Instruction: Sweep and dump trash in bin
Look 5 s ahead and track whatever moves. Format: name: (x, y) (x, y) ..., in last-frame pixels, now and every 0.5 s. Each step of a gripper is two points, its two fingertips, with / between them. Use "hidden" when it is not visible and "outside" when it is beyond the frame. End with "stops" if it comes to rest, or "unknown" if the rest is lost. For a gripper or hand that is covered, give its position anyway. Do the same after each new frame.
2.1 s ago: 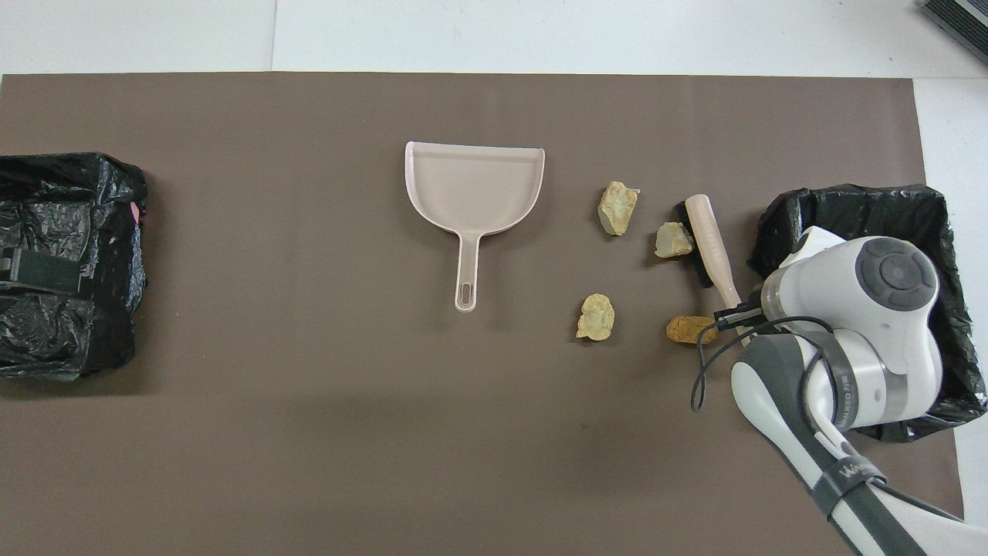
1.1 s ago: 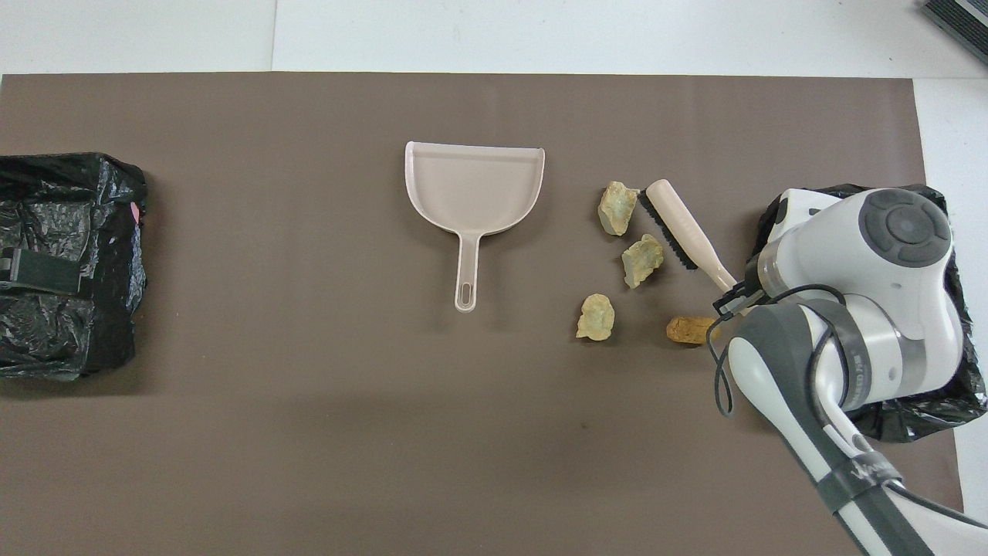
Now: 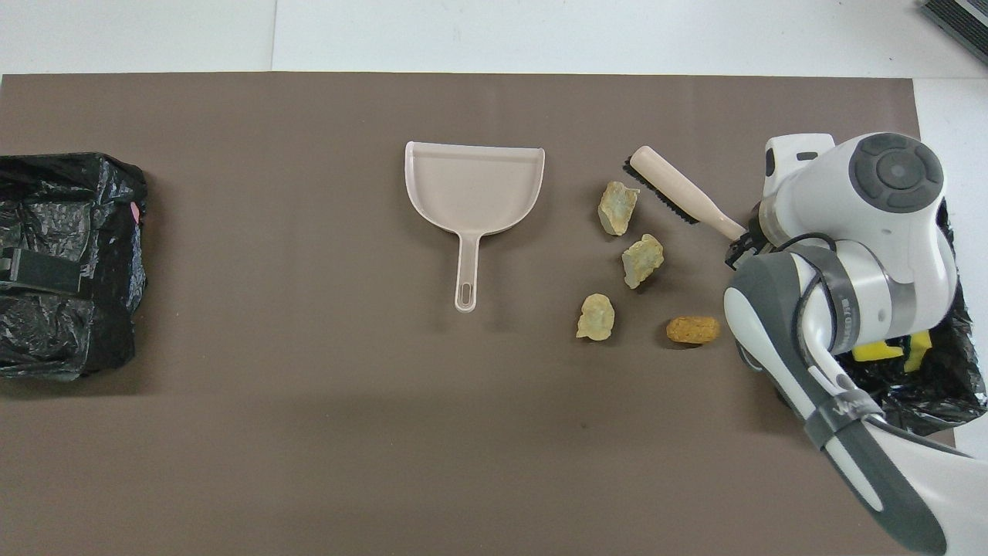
beige hand brush: (713, 216) (703, 201) (678, 204) (679, 235) (669, 254) (691, 242) (700, 256) (682, 317) hidden (714, 402) (717, 399)
large pale pastry piece: (617, 207) (617, 207) (616, 213) (616, 247) (604, 268) stops
pale pastry piece: (642, 259) (642, 259) (642, 259) (647, 267) (638, 283) stops
robot's right gripper: (749, 234)/(738, 247) (724, 197)/(715, 210) (713, 210)/(705, 223) (709, 257)/(703, 271) (718, 251)/(712, 266) (747, 250)/(740, 265) (765, 300)/(752, 312) (698, 367)/(679, 367) (701, 439)/(683, 433) (726, 444)/(709, 438) (687, 432)/(670, 429)

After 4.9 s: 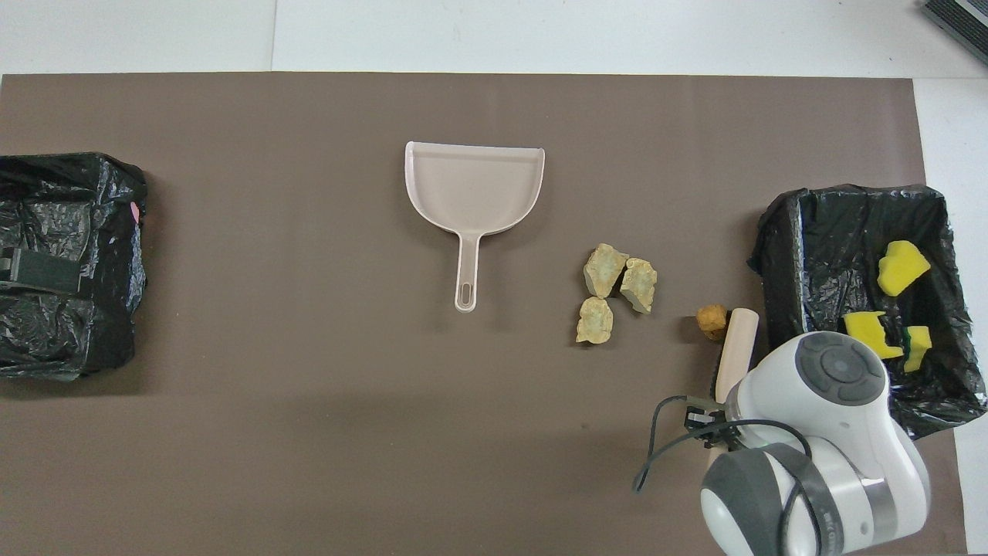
beige dustpan: (472, 210) (472, 210) (472, 210) (472, 210) (472, 210) (472, 210) (472, 210) (466, 211) (422, 227) (394, 286) (403, 311)
beige hand brush: (726, 402) (662, 382) (695, 363) (723, 352) (720, 355) (699, 353) (687, 350) (658, 346) (656, 346) (641, 351) (628, 352)
large pale pastry piece: (604, 269) (588, 254) (588, 253) (588, 253) (588, 253) (588, 253) (588, 253) (588, 253) (588, 253) (580, 250) (571, 247)
pale pastry piece: (638, 284) (610, 277) (610, 276) (610, 276) (610, 276) (610, 276) (610, 277) (608, 278) (606, 278) (594, 280) (581, 278)
small pale pastry piece: (594, 320) (588, 323) (588, 323) (588, 323) (588, 323) (588, 323) (588, 323) (583, 324) (582, 326) (573, 329) (563, 331)
orange-brown nugget: (712, 320) (629, 311) (627, 316) (627, 318) (627, 318) (627, 318) (626, 318) (619, 318) (616, 320) (603, 321) (591, 320)
robot's left gripper: (81, 288)/outside (85, 290)/outside (166, 287)/(76, 283) (366, 249)/(295, 250) (459, 234)/(401, 237) (496, 265)/(439, 263) (480, 271)/(453, 270) (453, 275)/(434, 272) (375, 289)/(358, 279) (314, 331)/(304, 315) (323, 355)/(318, 337)
robot's right gripper: (693, 432)/(676, 429) (675, 424)/(657, 422) (734, 398)/(716, 401) (766, 384)/(749, 387) (743, 387)/(727, 390) (716, 388)/(701, 392) (681, 382)/(666, 384) (674, 383)/(658, 385) (674, 383)/(658, 385) (659, 388)/(644, 390) (634, 389)/(619, 390)

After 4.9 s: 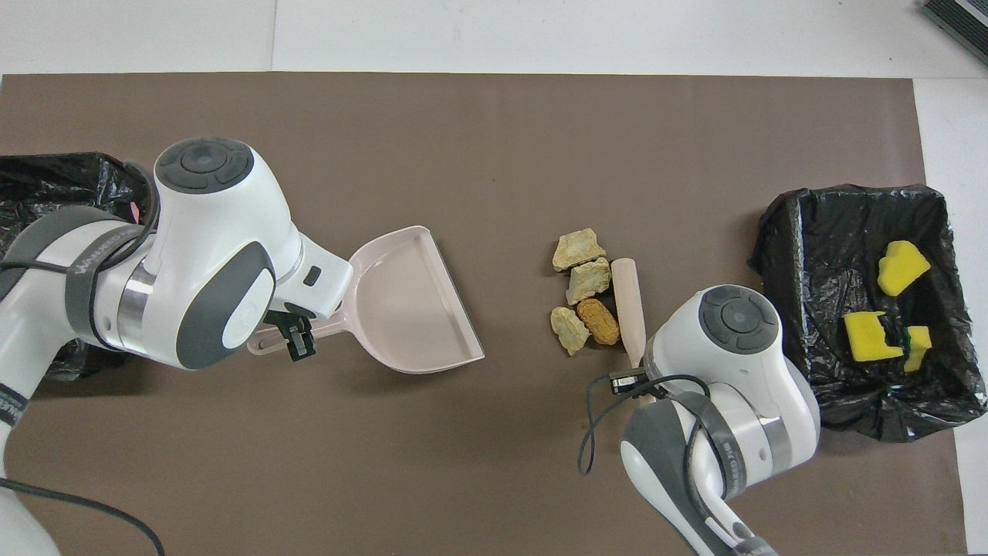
beige dustpan: (395, 306) (423, 323) (428, 323) (426, 323) (416, 309) (404, 293) (415, 290) (413, 289) (410, 285) (389, 257) (325, 204)
beige hand brush: (636, 352) (608, 351) (564, 349) (501, 352) (540, 327) (593, 293) (549, 284) (504, 301) (484, 310) (498, 331) (465, 420)
large pale pastry piece: (577, 249) (556, 242) (530, 233) (517, 234) (516, 235) (516, 235) (512, 235) (468, 248) (436, 252) (414, 221) (351, 165)
pale pastry piece: (588, 280) (564, 276) (520, 271) (477, 273) (472, 266) (473, 256) (474, 253) (436, 256) (408, 254) (383, 226) (313, 175)
small pale pastry piece: (568, 329) (551, 336) (525, 347) hidden hidden (444, 324) (461, 320) (457, 319) (451, 315) (430, 287) (369, 236)
orange-brown nugget: (597, 321) (576, 319) (532, 314) (448, 325) (428, 320) (423, 307) (436, 304) (428, 309) (420, 308) (398, 278) (332, 229)
robot's left gripper: (314, 347)/(309, 329) (349, 360)/(344, 341) (349, 357)/(344, 339) (348, 356)/(344, 337) (342, 352)/(338, 334) (332, 342)/(324, 327) (351, 344)/(341, 328) (350, 344)/(341, 328) (347, 336)/(337, 320) (316, 302)/(303, 287) (254, 279)/(240, 265)
robot's right gripper: (643, 389)/(628, 390) (614, 390)/(599, 391) (573, 389)/(558, 390) (503, 399)/(487, 399) (543, 385)/(527, 385) (619, 324)/(603, 327) (575, 316)/(560, 320) (498, 350)/(482, 353) (511, 347)/(495, 347) (535, 378)/(517, 377) (483, 477)/(465, 479)

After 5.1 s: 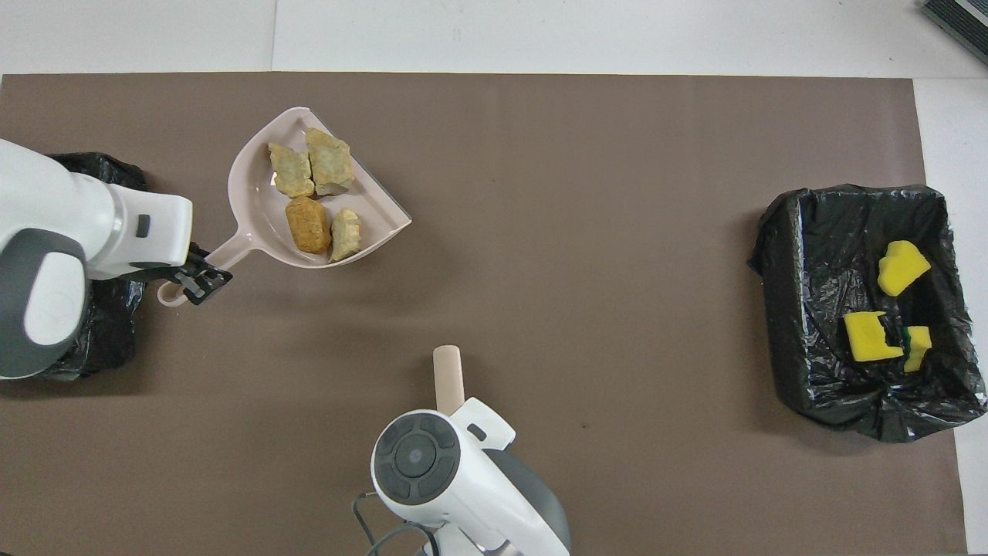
beige dustpan: (299, 199) (140, 202) (19, 228) (5, 297) (6, 313) hidden hidden (46, 167) (153, 178) (330, 196) (440, 233)
beige hand brush: (452, 442) (443, 463) stops
large pale pastry piece: (329, 161) (178, 161) (25, 188) hidden (37, 255) stops
pale pastry piece: (290, 170) (135, 171) hidden hidden hidden (6, 241) stops
small pale pastry piece: (344, 233) (195, 235) (45, 259) hidden (2, 310) (58, 306) stops
orange-brown nugget: (307, 226) (152, 227) (7, 257) hidden hidden (11, 300) (22, 315) stops
robot's left gripper: (211, 275)/(197, 259) (46, 288)/(33, 272) outside outside outside outside outside outside (98, 248)/(71, 235) (361, 256)/(338, 255) (443, 301)/(423, 300)
robot's right gripper: (468, 497)/(450, 499) (456, 517)/(440, 519) (483, 494)/(423, 497) (545, 435)/(476, 446) (647, 369)/(572, 385) (790, 306)/(716, 330) (906, 283)/(828, 303) (975, 280)/(890, 286) (984, 272)/(897, 258) (963, 263)/(875, 253) (962, 257)/(873, 252)

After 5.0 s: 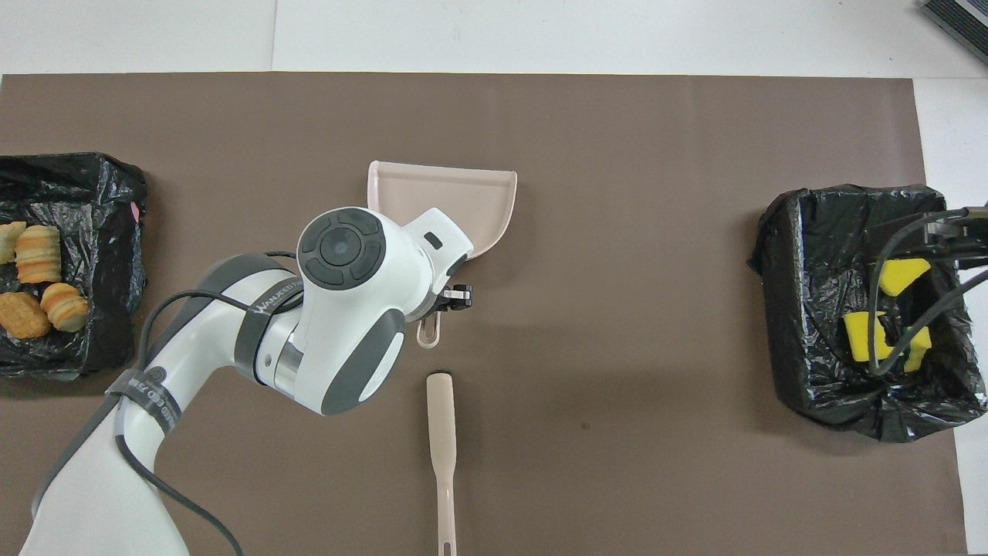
beige dustpan: (440, 233) (442, 247) stops
robot's left gripper: (443, 301)/(424, 301) (445, 315)/(426, 315) (448, 318)/(426, 318) (441, 298)/(383, 302) (288, 271)/(224, 268) (168, 271)/(87, 261) (62, 308)/outside (72, 322)/outside (70, 307)/outside (75, 286)/outside (80, 289)/outside

